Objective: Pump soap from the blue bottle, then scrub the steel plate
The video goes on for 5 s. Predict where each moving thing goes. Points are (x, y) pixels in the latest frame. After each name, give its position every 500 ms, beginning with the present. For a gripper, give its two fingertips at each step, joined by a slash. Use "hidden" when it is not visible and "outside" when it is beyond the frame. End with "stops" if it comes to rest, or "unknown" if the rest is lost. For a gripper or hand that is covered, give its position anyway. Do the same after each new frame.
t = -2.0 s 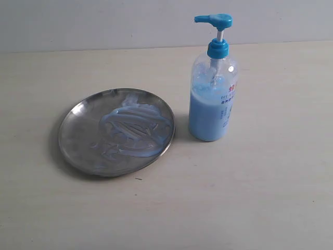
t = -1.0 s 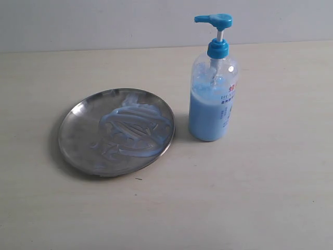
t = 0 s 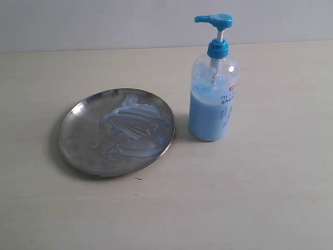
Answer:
right gripper: outside outside outside outside (331, 55)/(332, 55) outside (256, 35)/(261, 32) (234, 75)/(237, 73) (233, 112)/(236, 109) (236, 115)/(244, 111) (242, 130)/(268, 124)

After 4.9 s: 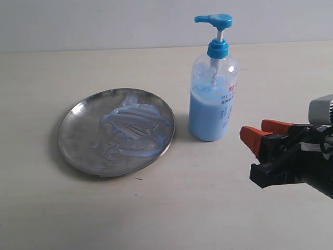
right gripper: (241, 132)/(262, 124) (248, 120)/(292, 122) (249, 81)/(302, 88) (239, 50)/(293, 60) (206, 84)/(269, 87) (193, 98)/(261, 93) (191, 102)/(257, 97) (194, 109)/(257, 105) (198, 110)/(260, 106) (195, 109)/(257, 105) (191, 107)/(253, 103)

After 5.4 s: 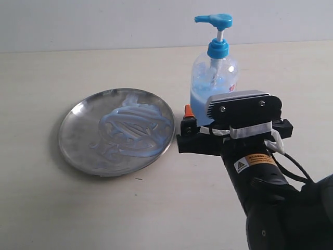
right gripper: (187, 106)/(250, 102) (193, 105)/(255, 103) (193, 103)/(253, 101) (191, 101)/(250, 99) (189, 99)/(247, 96) (191, 98)/(248, 95) (193, 97)/(248, 94) (191, 93)/(246, 90) (190, 94)/(243, 91) (189, 89)/(246, 87) (189, 87)/(247, 86)

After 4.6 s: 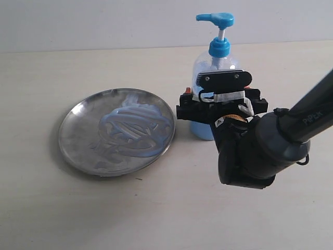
blue soap pump bottle: (214, 89) (214, 88) (213, 84) (212, 84) (211, 84) (210, 84) (208, 86) (207, 88) (205, 90) (203, 93) (196, 95)
right gripper: (188, 88)/(247, 86) (189, 87)/(247, 86) (187, 86)/(242, 86) (188, 87)/(240, 86) (188, 87)/(238, 85) (188, 89)/(236, 85) (187, 92)/(234, 85) (186, 95)/(232, 85) (185, 99)/(230, 89) (182, 104)/(228, 94) (175, 108)/(220, 95)

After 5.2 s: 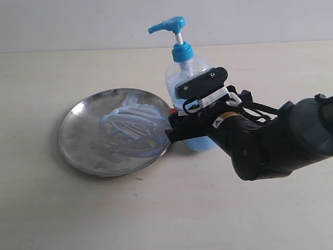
blue soap pump bottle: (193, 95) (189, 94) (188, 94) (188, 94) (188, 94) (188, 94) (186, 95) (185, 94) (180, 93) stops
right gripper: (172, 110)/(217, 95) (171, 109)/(213, 92) (171, 110)/(212, 92) (171, 110)/(212, 92) (171, 110)/(212, 92) (171, 110)/(212, 92) (167, 111)/(210, 92) (166, 110)/(209, 92) (162, 109)/(204, 92) stops

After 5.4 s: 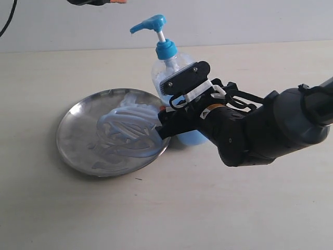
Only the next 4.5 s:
left gripper: (125, 2)/(126, 0) (141, 3)/(142, 1) (154, 6)/(157, 2) (154, 12)/(156, 7) (154, 16)/(156, 11) (157, 16)/(159, 10) (159, 15)/(161, 10) (161, 16)/(163, 10) (164, 17)/(166, 12) (165, 20)/(167, 14)

